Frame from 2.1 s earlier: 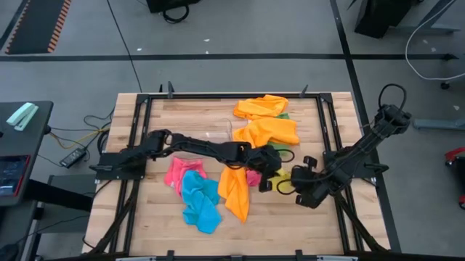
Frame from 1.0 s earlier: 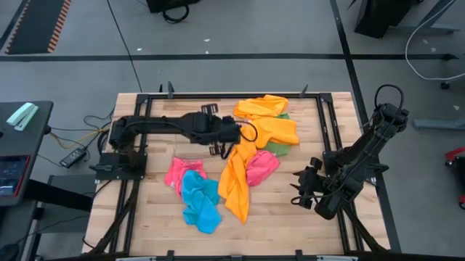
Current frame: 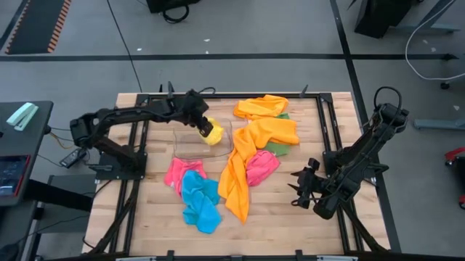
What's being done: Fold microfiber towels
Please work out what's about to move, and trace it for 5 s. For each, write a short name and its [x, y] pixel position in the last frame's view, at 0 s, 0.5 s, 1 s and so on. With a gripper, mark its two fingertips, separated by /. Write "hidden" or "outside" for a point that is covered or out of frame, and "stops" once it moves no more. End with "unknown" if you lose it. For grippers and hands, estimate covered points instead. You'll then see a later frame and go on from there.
yellow towel: [211, 132] [214, 137] [217, 142] stops
robot's left gripper: [210, 125]/[211, 126] [212, 130]/[213, 130] [216, 134]/[217, 135] [216, 136]/[218, 137] [214, 140]/[218, 144] [210, 138]/[215, 147] [212, 136]/[216, 145] [222, 136]/[225, 143] [225, 136]/[227, 143] [219, 136]/[221, 142] [228, 140]/[228, 145]

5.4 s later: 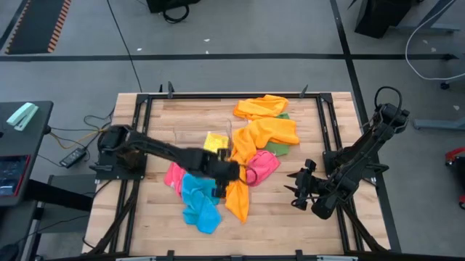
orange towel: [235, 183] [235, 183] [236, 183] [237, 181] [237, 181] [238, 181] [240, 182] [250, 185] [275, 186] [279, 174] [271, 178]
robot's left gripper: [232, 173]/[231, 179] [237, 185]/[234, 190] [239, 184]/[235, 186] [243, 184]/[241, 186] [244, 180]/[244, 180] [242, 184]/[241, 184] [250, 172]/[250, 172] [268, 186]/[268, 187] [290, 171]/[290, 171] [287, 144]/[287, 145] [272, 162]/[272, 162]
robot's right gripper: [285, 186]/[287, 176] [284, 184]/[286, 174] [284, 185]/[286, 175] [284, 185]/[286, 175] [283, 185]/[286, 175] [281, 187]/[283, 177] [270, 195]/[271, 184] [273, 196]/[274, 185] [283, 206]/[283, 194] [286, 196]/[287, 185] [278, 187]/[281, 177]

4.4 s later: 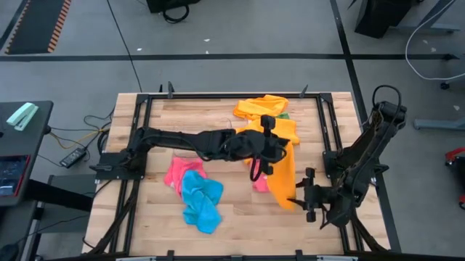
orange towel: [280, 173] [272, 178] [270, 176] [278, 199] [282, 210] [284, 214] [286, 218] [298, 233] [282, 207] [279, 197] [278, 183]
robot's left gripper: [290, 142]/[290, 143] [273, 159]/[273, 160] [274, 164]/[274, 164] [271, 184]/[271, 184] [261, 199]/[261, 200] [265, 218]/[265, 219] [263, 218]/[263, 219] [272, 235]/[272, 235] [258, 205]/[258, 206] [249, 192]/[249, 193] [242, 177]/[242, 180]
robot's right gripper: [287, 199]/[287, 187] [280, 189]/[282, 178] [276, 185]/[276, 182] [283, 204]/[283, 204] [298, 211]/[298, 210] [304, 222]/[304, 222] [306, 220]/[306, 220] [318, 232]/[318, 231] [296, 197]/[296, 196] [286, 179]/[286, 178] [280, 156]/[281, 149]

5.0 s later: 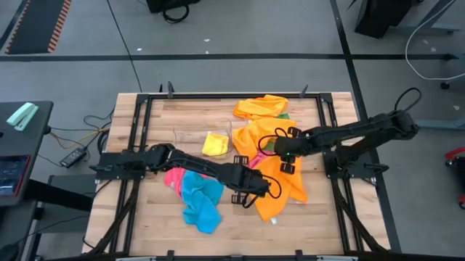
orange towel: [278, 183] [275, 182] [273, 182] [274, 191] [277, 204] [277, 204] [273, 203] [265, 199] [262, 197] stops
pink towel: [265, 172] [265, 172] [265, 172] [262, 175] [259, 180] [259, 180] [258, 179] [255, 176] stops
robot's left gripper: [242, 177]/[242, 180] [239, 188]/[237, 194] [234, 201]/[233, 205] [233, 198]/[231, 202] [241, 202]/[240, 205] [251, 209]/[247, 216] [252, 204]/[250, 207] [230, 186]/[230, 187] [226, 176]/[224, 180] [240, 198]/[235, 205] [240, 199]/[238, 203]
robot's right gripper: [280, 156]/[281, 149] [283, 169]/[284, 157] [279, 200]/[279, 188] [270, 211]/[269, 199] [283, 225]/[279, 212] [286, 211]/[284, 198] [284, 210]/[283, 197] [282, 207]/[281, 194] [283, 193]/[283, 181] stops

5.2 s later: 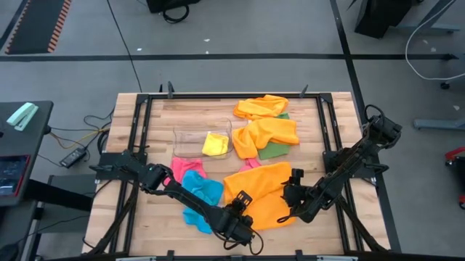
robot's left gripper: [242, 201]/[239, 204] [242, 200]/[240, 203] [242, 197]/[241, 198] [237, 189]/[237, 190] [235, 187]/[234, 188] [233, 186]/[232, 187] [233, 186]/[232, 186] [233, 191]/[233, 191] [232, 208]/[232, 208] [228, 212]/[228, 212] [232, 214]/[231, 214]
robot's right gripper: [281, 196]/[282, 183] [281, 196]/[281, 184] [279, 194]/[279, 182] [281, 191]/[281, 180] [281, 186]/[281, 177] [284, 183]/[285, 177] [286, 181]/[286, 181] [284, 195]/[284, 194] [289, 208]/[289, 208] [290, 219]/[290, 219] [293, 221]/[293, 218]

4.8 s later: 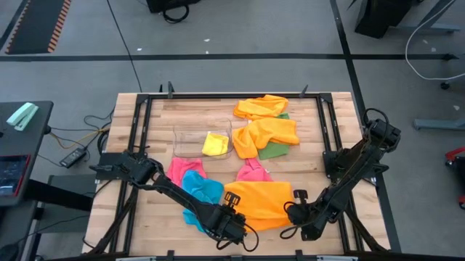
robot's left gripper: [231, 213]/[230, 214] [231, 217]/[230, 221] [233, 220]/[230, 225] [233, 220]/[231, 223] [235, 223]/[234, 224] [231, 228]/[230, 229] [234, 226]/[230, 233] [238, 209]/[236, 215] [235, 203]/[233, 208] [235, 204]/[233, 209] [234, 208]/[232, 212]
robot's right gripper: [292, 220]/[292, 218] [293, 225]/[292, 219] [295, 230]/[294, 221] [293, 227]/[291, 219] [292, 227]/[291, 218] [292, 226]/[290, 218] [290, 225]/[289, 216] [283, 209]/[282, 201] [285, 205]/[285, 197] stops

